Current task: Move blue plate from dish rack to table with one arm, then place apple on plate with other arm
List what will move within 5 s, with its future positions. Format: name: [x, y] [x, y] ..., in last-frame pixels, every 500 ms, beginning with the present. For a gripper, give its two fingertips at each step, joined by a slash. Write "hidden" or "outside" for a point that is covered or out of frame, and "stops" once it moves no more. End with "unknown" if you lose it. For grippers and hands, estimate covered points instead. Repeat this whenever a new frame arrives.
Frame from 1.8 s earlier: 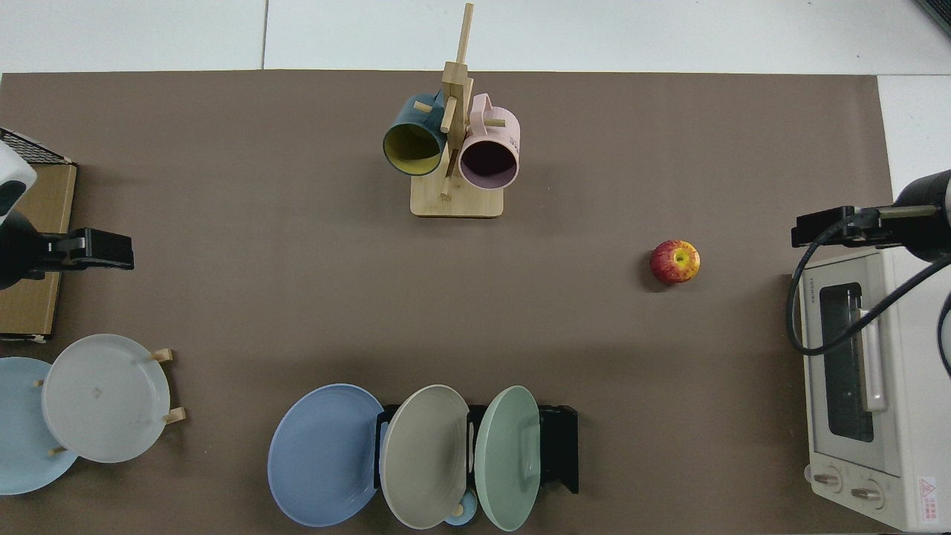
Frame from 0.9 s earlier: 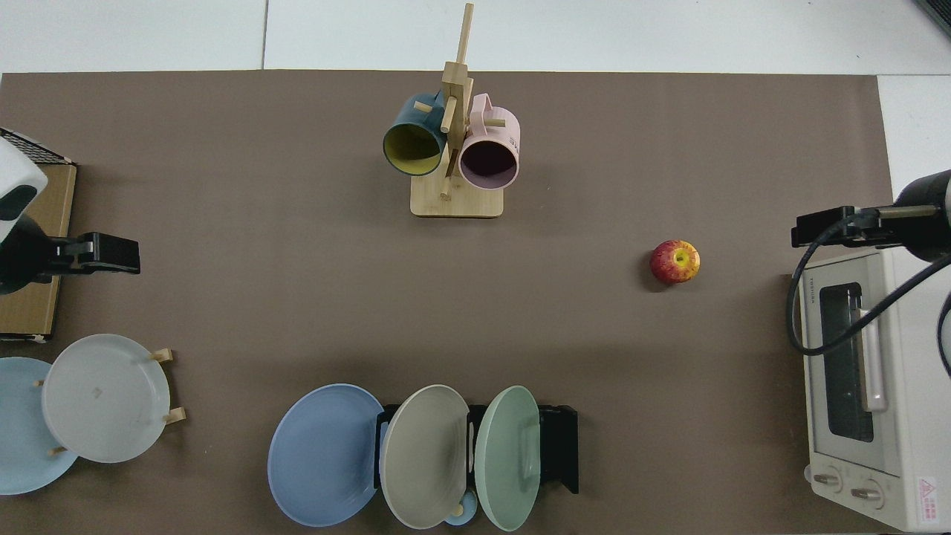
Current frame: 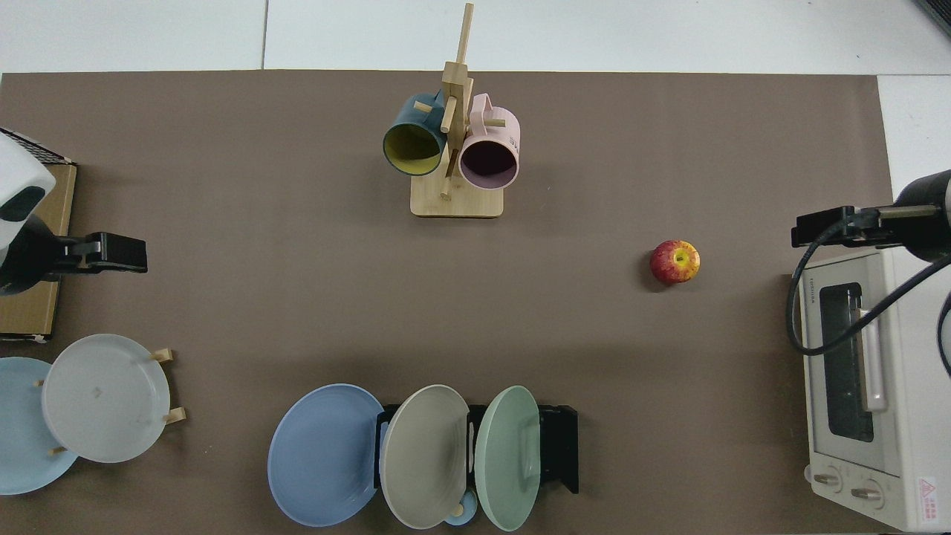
blue plate: [325, 455] [325, 455] [325, 455] [325, 455] [325, 455] [328, 451] [327, 446] [300, 411] [298, 321] [351, 261] [425, 280]
robot's left gripper: [141, 264]/[58, 273] [192, 303]/[98, 307] [278, 419]/[195, 430] [288, 426]/[223, 438] [300, 431]/[237, 443] [280, 438]/[270, 440] [277, 439]/[270, 441] [245, 425]/[240, 426] [223, 358]/[218, 358] [275, 251]/[271, 252] [379, 284]/[376, 285]
robot's right gripper: [878, 239]/[799, 238] [878, 239]/[799, 238] [878, 239]/[799, 238] [878, 239]/[799, 238] [878, 239]/[799, 238] [875, 249]/[796, 248] [819, 222]/[748, 223] [726, 222]/[670, 225] [709, 252]/[657, 254] [699, 263]/[650, 265] [695, 257]/[655, 258]

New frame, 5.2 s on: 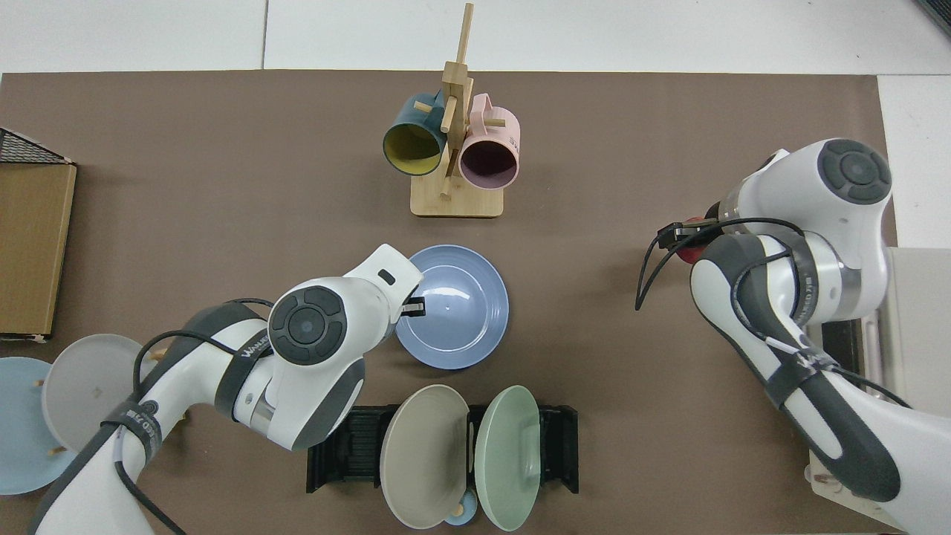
blue plate: [450, 306] [461, 326] stops
red apple: [697, 242] [754, 237] [772, 240] [760, 243] [714, 252] [603, 279] hidden hidden [467, 324] stops
robot's left gripper: [396, 306]/[393, 306] [408, 328]/[405, 328] [417, 330]/[392, 331] [373, 293]/[317, 302] [226, 253]/[151, 264] [141, 261]/[58, 270] [157, 259]/[74, 265] [158, 264]/[74, 271] [156, 259]/[75, 270] [148, 248]/[65, 257] [141, 257]/[59, 266]
robot's right gripper: [714, 244]/[671, 246] [779, 240]/[728, 241] [787, 245]/[735, 246] [785, 246]/[732, 247] [757, 251]/[705, 252] [611, 282]/[560, 275] [499, 330]/[453, 317] [486, 332]/[447, 318] [502, 319]/[450, 298] [665, 239]/[600, 228] [842, 238]/[770, 237]

